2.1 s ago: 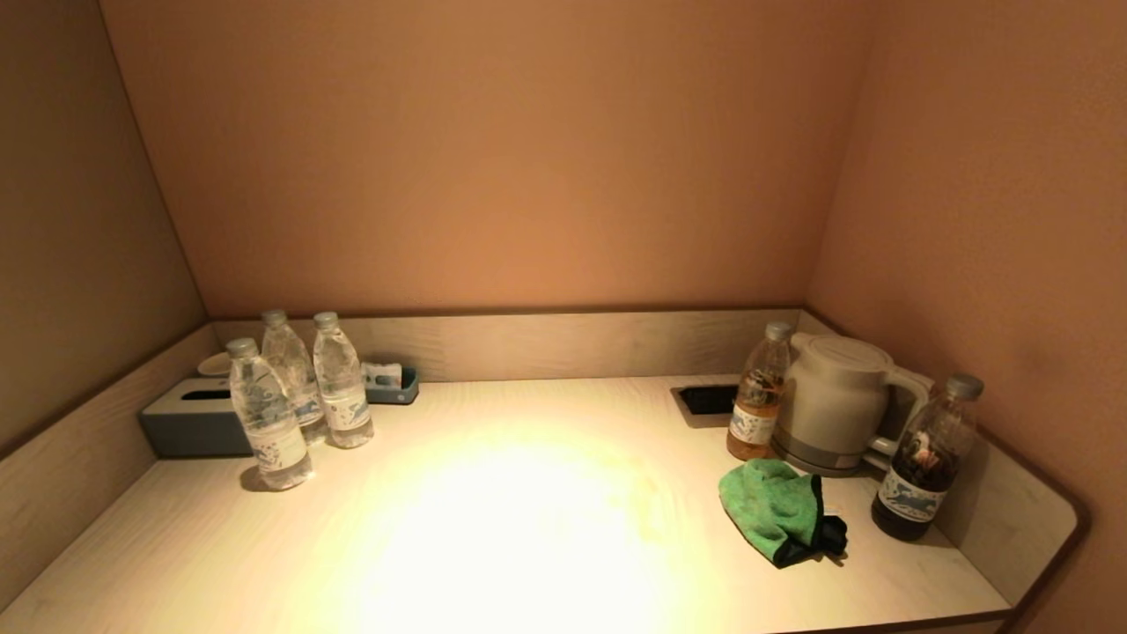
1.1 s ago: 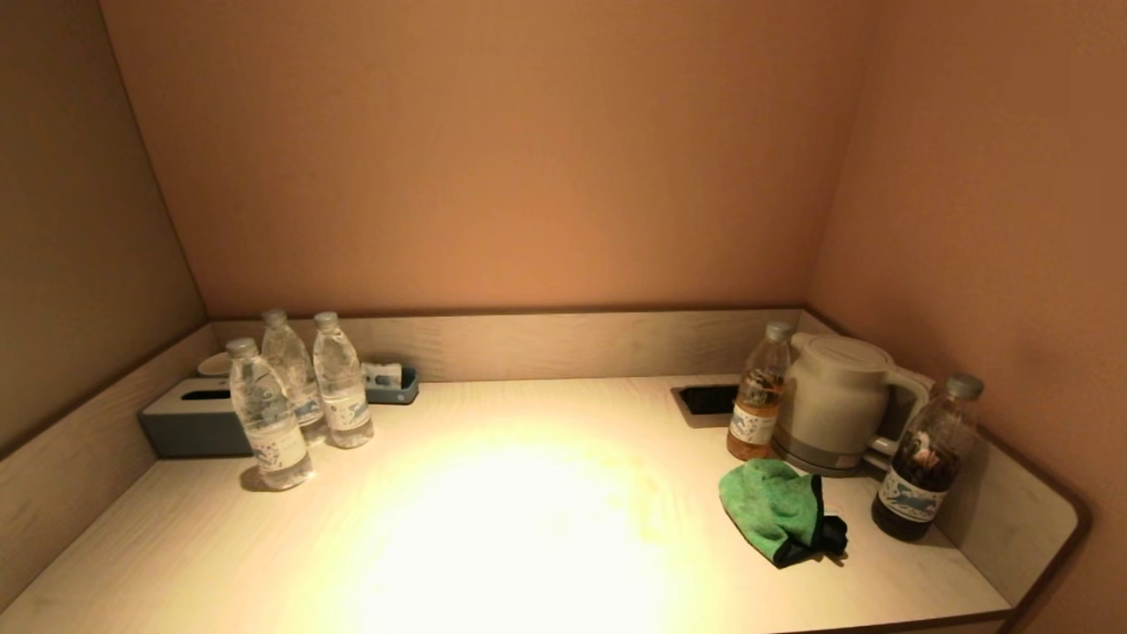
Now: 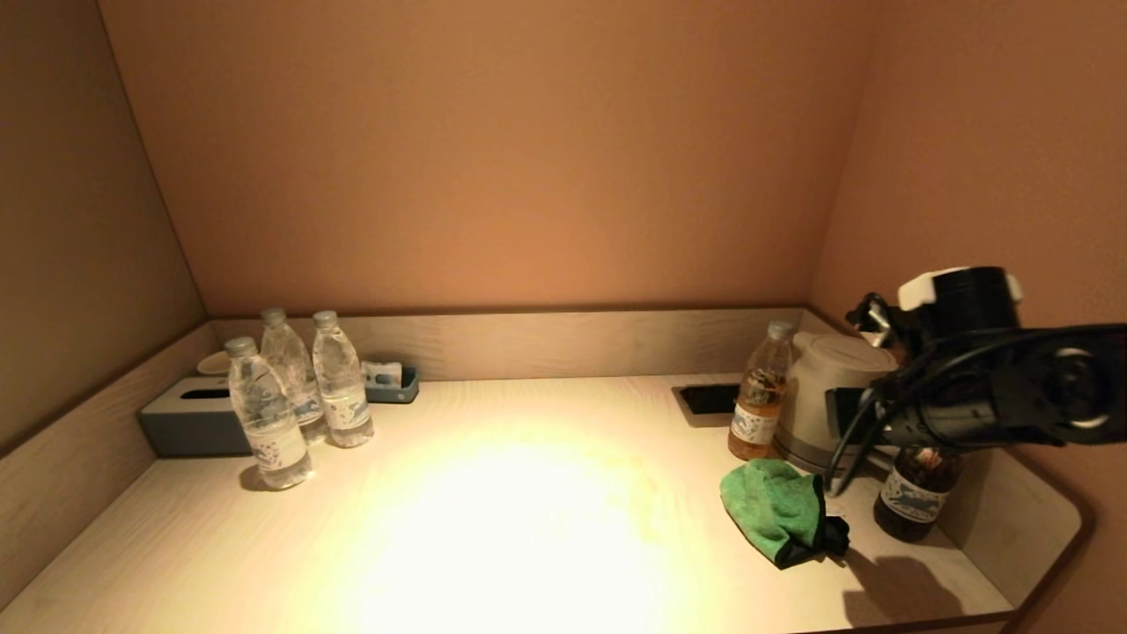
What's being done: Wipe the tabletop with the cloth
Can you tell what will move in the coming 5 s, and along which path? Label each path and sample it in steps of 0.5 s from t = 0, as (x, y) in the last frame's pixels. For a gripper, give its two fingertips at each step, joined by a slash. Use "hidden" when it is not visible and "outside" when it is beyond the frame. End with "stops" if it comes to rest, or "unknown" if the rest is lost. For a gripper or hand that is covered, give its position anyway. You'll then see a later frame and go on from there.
green cloth: (780, 511) (780, 511) (780, 511) (780, 511) (779, 511) (763, 505) (718, 466) (669, 424) (663, 441) (664, 472) (665, 503)
robot's right gripper: (821, 413)/(821, 413) (794, 449)/(794, 449) (776, 472)/(816, 476) (755, 488)/(817, 497) (752, 502)/(799, 509) (762, 505)/(772, 506) (704, 449)/(714, 450) (651, 409)/(660, 410) (662, 427)/(670, 428) (664, 454)/(672, 454) (664, 494)/(673, 494)

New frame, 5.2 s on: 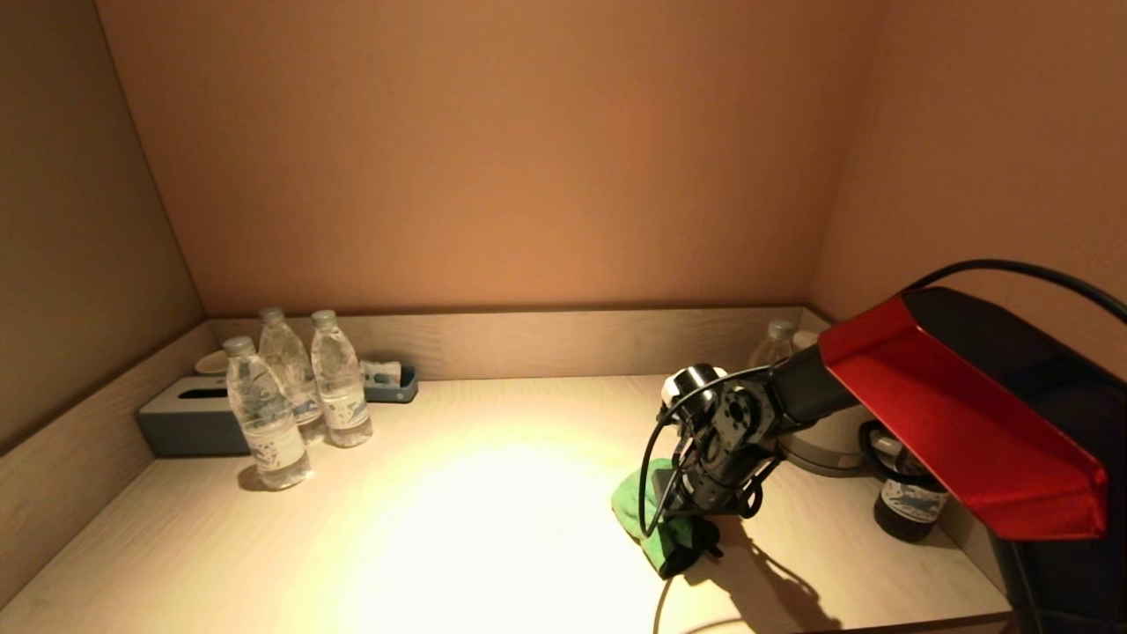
green cloth: (666, 516) (625, 525) (631, 466) (699, 402) (696, 435) (674, 455) (618, 467) (582, 495) (545, 524) (527, 555) (564, 553)
robot's right gripper: (656, 514)/(666, 514) (617, 515)/(627, 514) (621, 449)/(630, 449) (698, 392)/(706, 393) (690, 444)/(698, 445) (649, 463)/(657, 464) (605, 479)/(613, 478) (570, 496)/(578, 494) (534, 527)/(543, 524) (516, 559)/(526, 554) (566, 556)/(576, 552)

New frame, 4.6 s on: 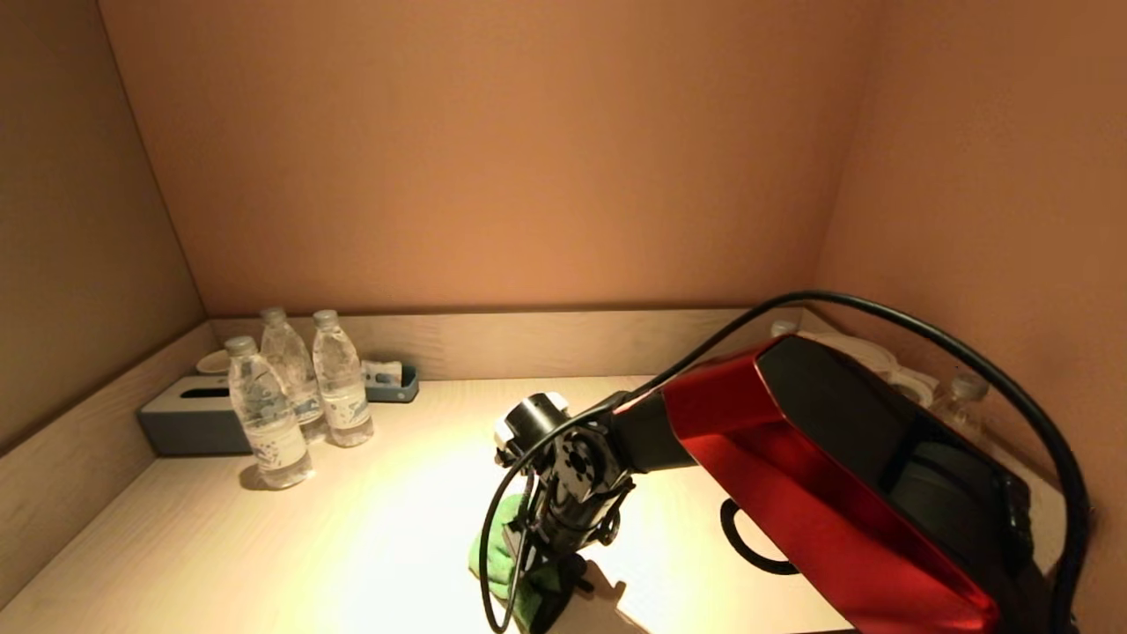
green cloth: (525, 562) (574, 550) (619, 532) (663, 512) (686, 501) (640, 515) (593, 530) (514, 548) (481, 548) (568, 429) (722, 397)
robot's right gripper: (518, 563)/(528, 558) (574, 548)/(584, 544) (665, 473)/(674, 473) (701, 460)/(710, 461) (672, 495)/(681, 495) (625, 513)/(635, 513) (572, 526)/(582, 524) (501, 547)/(511, 544) (476, 539)/(488, 535) (563, 413)/(575, 412) (733, 378)/(744, 379)

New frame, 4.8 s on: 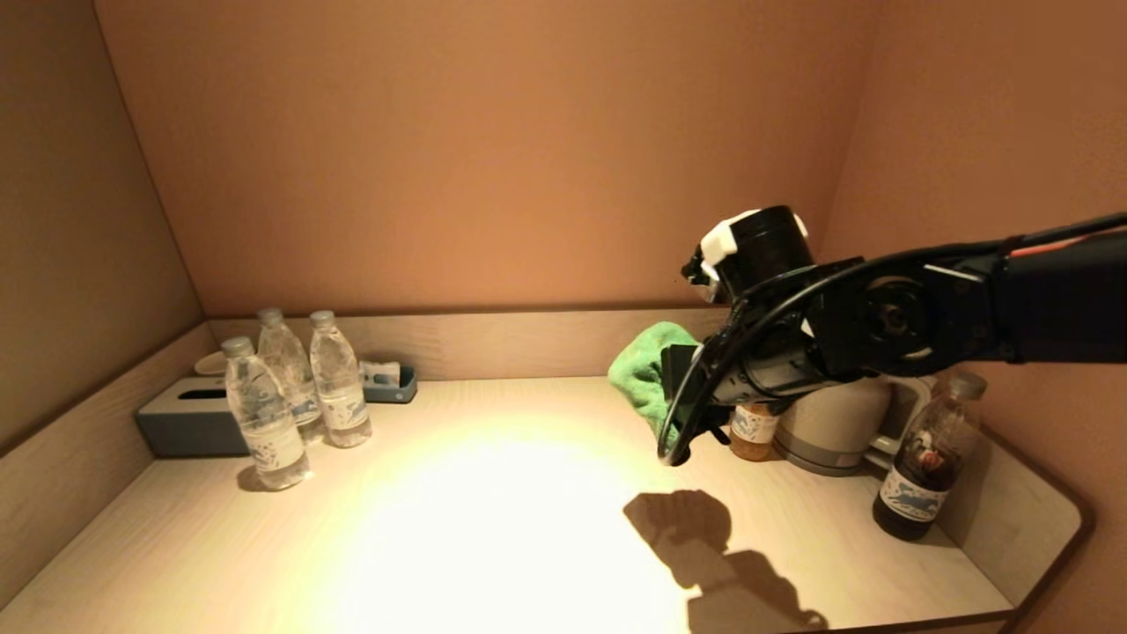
green cloth: (666, 387) (806, 412) (812, 435) (808, 457) (798, 485) (782, 514) stops
robot's right gripper: (655, 382)/(666, 382) (808, 400)/(819, 402) (828, 434)/(839, 437) (814, 459)/(825, 462) (789, 456)/(799, 459) (765, 456)/(813, 466) (764, 419)/(832, 432) (853, 329)/(855, 329) (1027, 267)/(1028, 267) outside outside

